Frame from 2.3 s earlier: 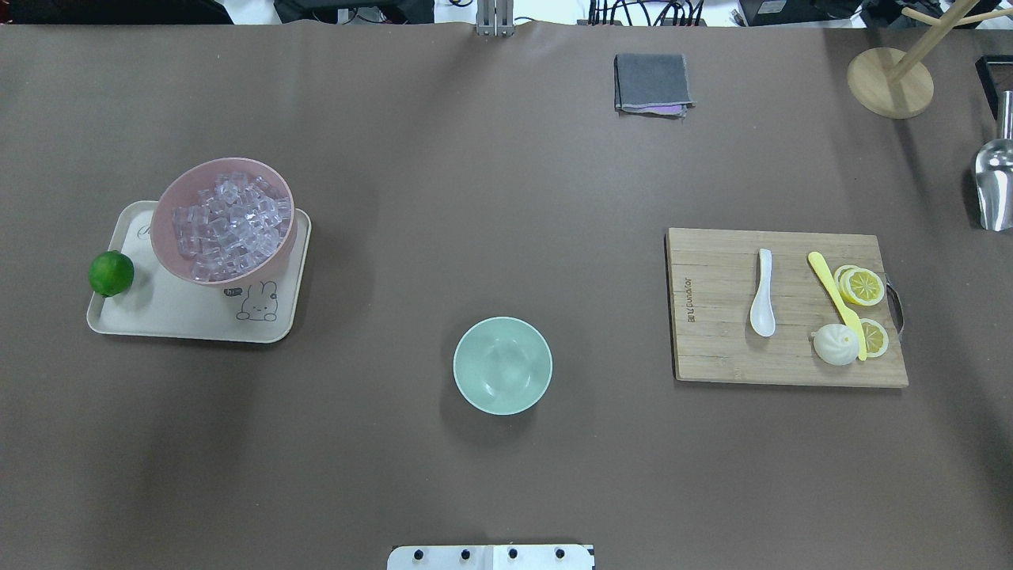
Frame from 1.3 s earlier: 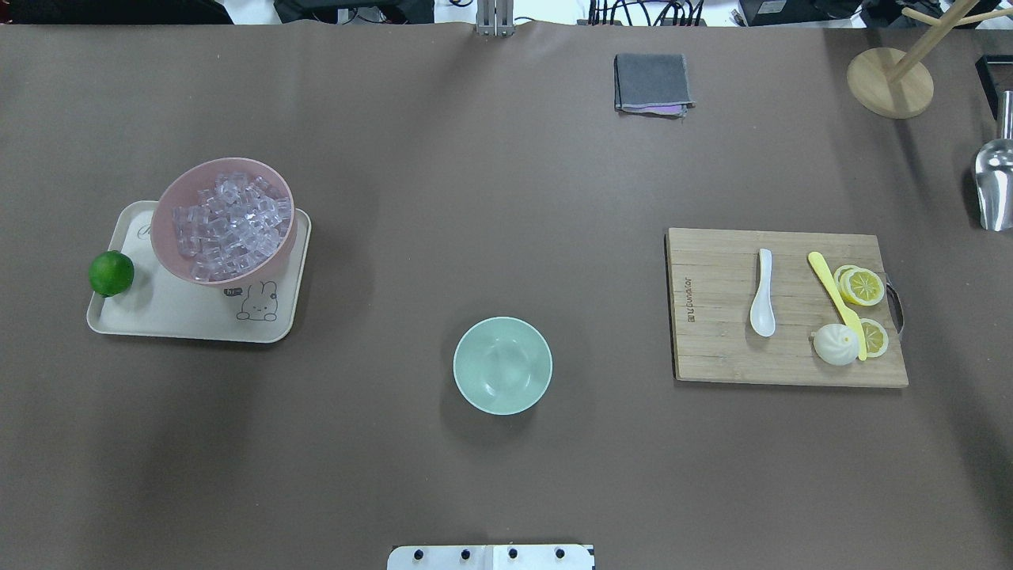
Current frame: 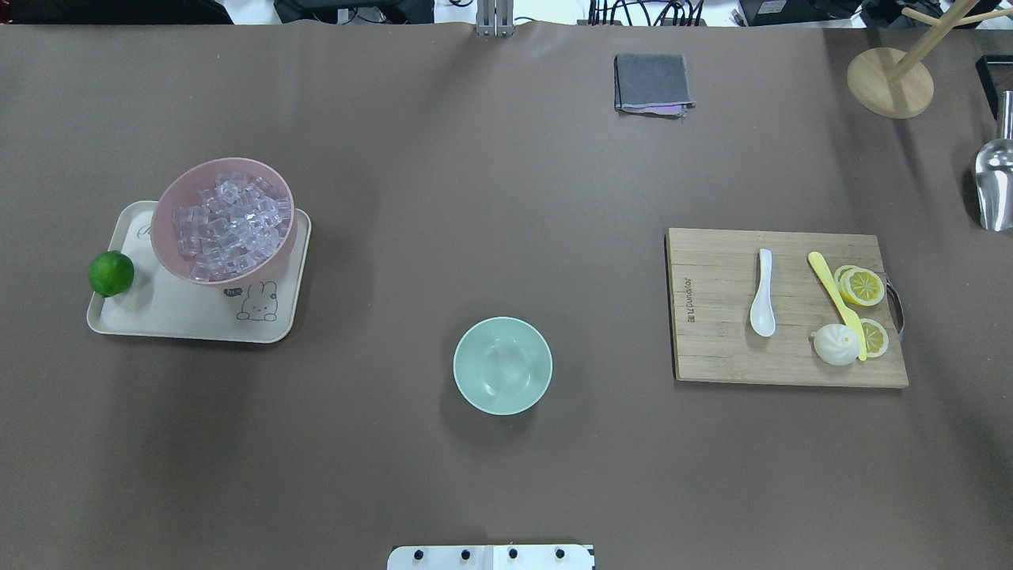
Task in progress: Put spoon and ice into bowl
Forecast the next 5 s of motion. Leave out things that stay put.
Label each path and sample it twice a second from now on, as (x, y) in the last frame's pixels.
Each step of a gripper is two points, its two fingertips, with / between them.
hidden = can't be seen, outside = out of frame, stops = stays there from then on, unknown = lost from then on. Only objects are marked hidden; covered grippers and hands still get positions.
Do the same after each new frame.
clear ice cube: (277, 223) (277, 223) (277, 223) (277, 223) (277, 223) (277, 223) (278, 224) (279, 225) (279, 224) (281, 217) (283, 203)
robot's left gripper: outside outside (84, 140)/(138, 157) (195, 188)/(249, 206) (223, 199)/(267, 213) (232, 206)/(270, 219) (245, 209)/(283, 222) (251, 211)/(284, 223) (259, 213)/(279, 220) (264, 209)/(281, 215) (268, 194)/(284, 201)
robot's right gripper: outside (990, 172)/outside (877, 187)/(948, 183) (835, 198)/(905, 196) stops

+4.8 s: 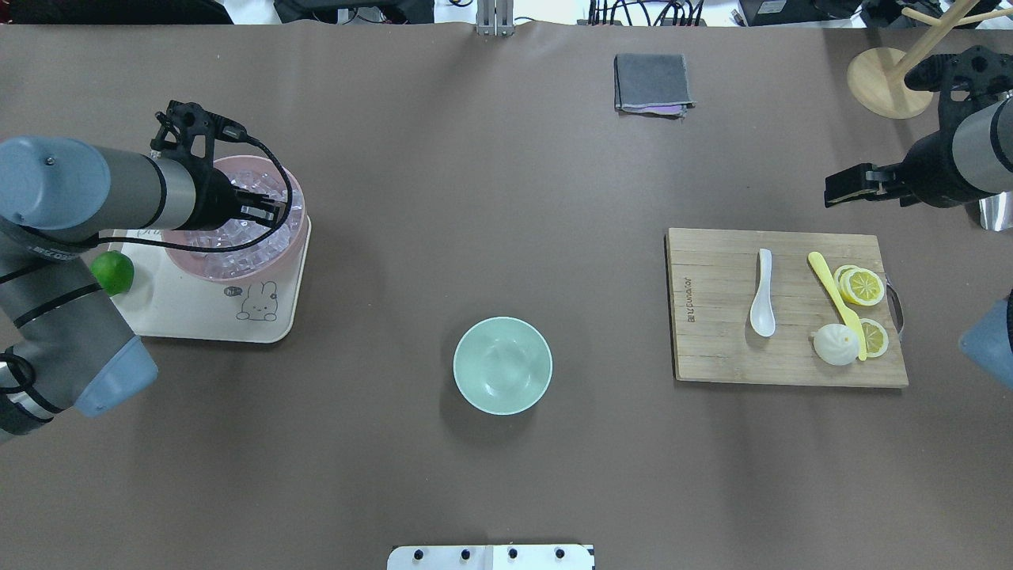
clear ice cube: (282, 211) (292, 197) (342, 211) (449, 313) (496, 370) (502, 365) (508, 359) stops
robot's left gripper: (268, 203)/(284, 209) (269, 185)/(286, 191) (329, 211)/(346, 213) (441, 314)/(458, 316) (478, 359)/(496, 361) (479, 368)/(501, 371) (455, 343)/(515, 351) (361, 252)/(424, 260) (132, 130)/(198, 155) outside outside
robot's right gripper: (829, 199)/(898, 198) (829, 199)/(899, 198) (830, 200)/(900, 198) (827, 202)/(897, 200) (815, 203)/(885, 201) (811, 205)/(881, 202) (809, 207)/(879, 204) (795, 213)/(863, 212) (763, 223)/(825, 223) (747, 243)/(802, 251) (757, 269)/(806, 281)

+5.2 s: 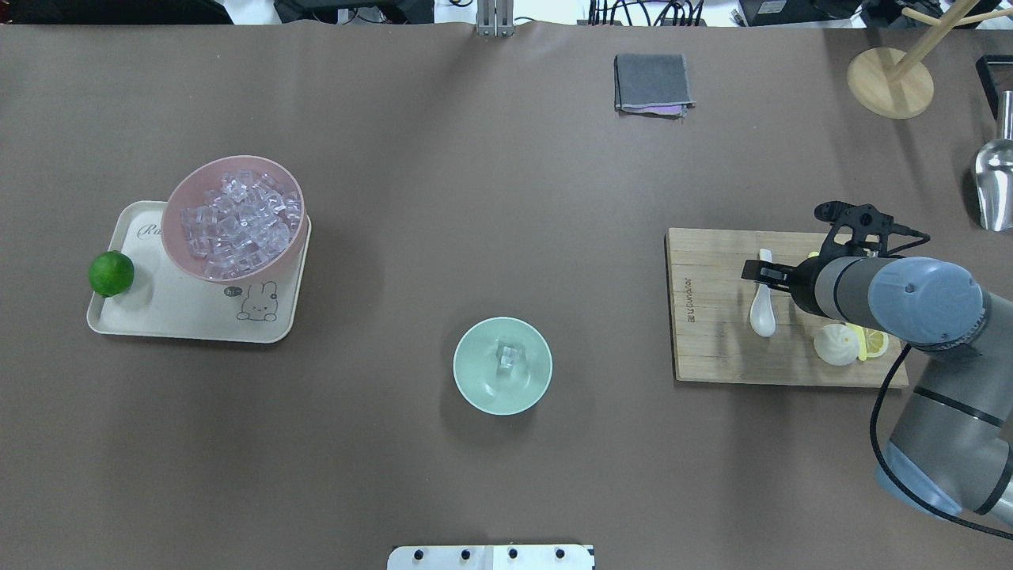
white ceramic spoon: (763, 296) (763, 296) (760, 296) (736, 292) (692, 283) hidden hidden hidden hidden (516, 356) (516, 356)
robot's right gripper: (750, 272)/(796, 284) (746, 277)/(784, 287) (752, 280)/(769, 284) (734, 271)/(745, 273) (691, 268)/(702, 273) (593, 312)/(603, 320) (529, 320)/(539, 328) (521, 322)/(533, 332) (500, 306)/(550, 339) (543, 235)/(607, 260) (664, 180)/(738, 183)

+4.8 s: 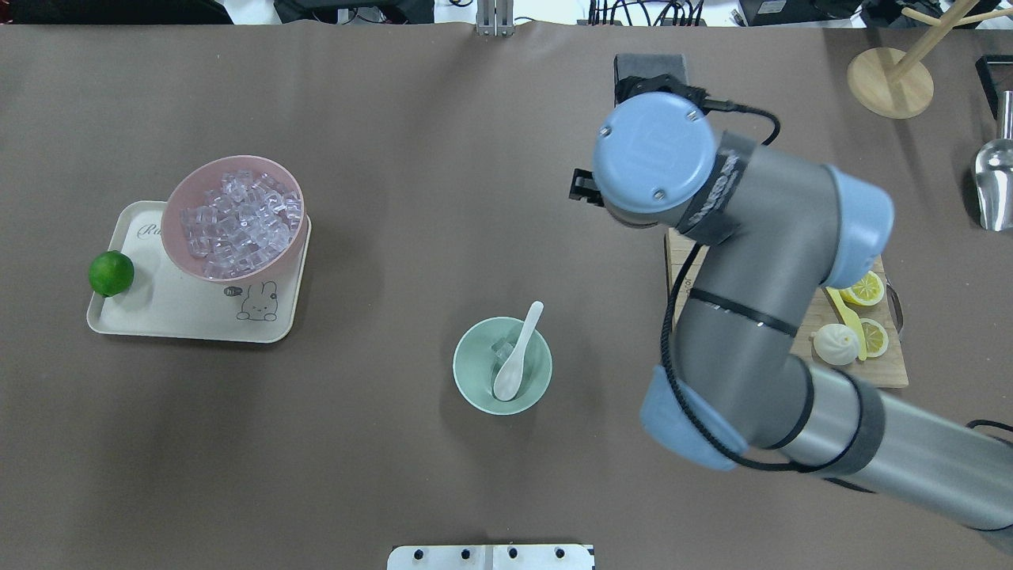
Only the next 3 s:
robot's right gripper: (605, 198)/(675, 211) (771, 163)/(847, 151) (953, 168)/outside outside outside outside outside

